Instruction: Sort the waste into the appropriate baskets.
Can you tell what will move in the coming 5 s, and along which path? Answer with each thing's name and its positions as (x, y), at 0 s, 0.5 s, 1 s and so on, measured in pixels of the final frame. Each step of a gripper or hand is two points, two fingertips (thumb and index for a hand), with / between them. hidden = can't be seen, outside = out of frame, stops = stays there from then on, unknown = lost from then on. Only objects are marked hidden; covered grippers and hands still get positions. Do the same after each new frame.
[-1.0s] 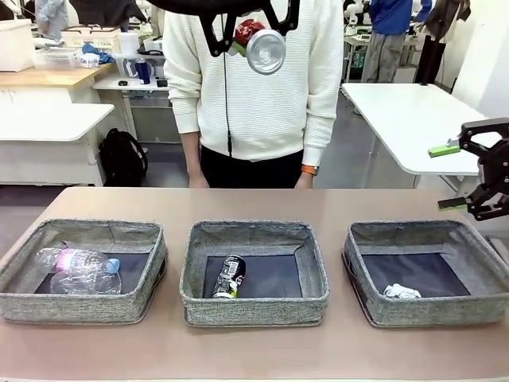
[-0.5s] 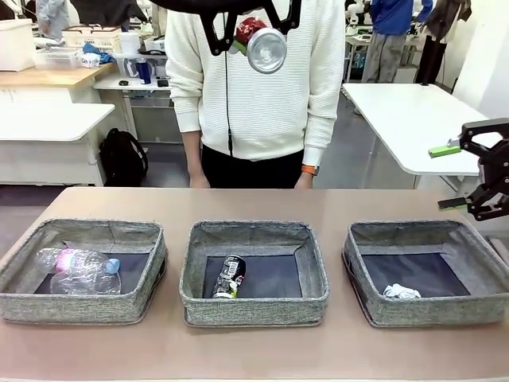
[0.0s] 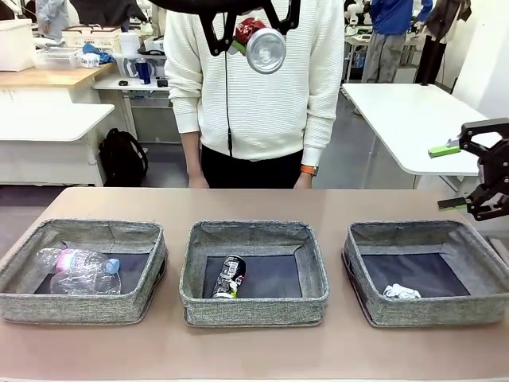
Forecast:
crushed red can: (259, 44) (259, 44) (259, 44) (259, 44) (258, 106) (253, 190) (261, 210) (264, 231) (260, 253) (258, 271) (258, 271)
hand on the left: (208, 194)/(202, 205) (206, 166)/(208, 174) (237, 168)/(232, 192) (243, 170)/(235, 198) (242, 171)/(234, 198) (241, 171)/(233, 198) (240, 171)/(232, 197) (240, 170)/(232, 196) (238, 171)/(231, 195) (234, 173)/(229, 193) (216, 183)/(215, 191)
robot's left gripper: (274, 68)/(259, 73) (274, 68)/(259, 73) (274, 68)/(259, 73) (274, 68)/(259, 73) (274, 123)/(260, 126) (259, 217)/(247, 217) (272, 238)/(260, 238) (286, 226)/(248, 226) (289, 223)/(248, 223) (293, 211)/(248, 213) (218, 125)/(181, 152)

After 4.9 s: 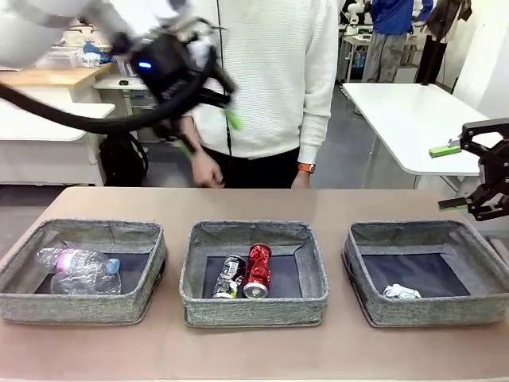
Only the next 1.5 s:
hand on the left: (221, 181)/(221, 188) (194, 193)/(188, 205) stops
robot's left gripper: (246, 136)/(206, 158) (94, 108)/(80, 155) (42, 149)/(44, 198) (41, 149)/(43, 197)

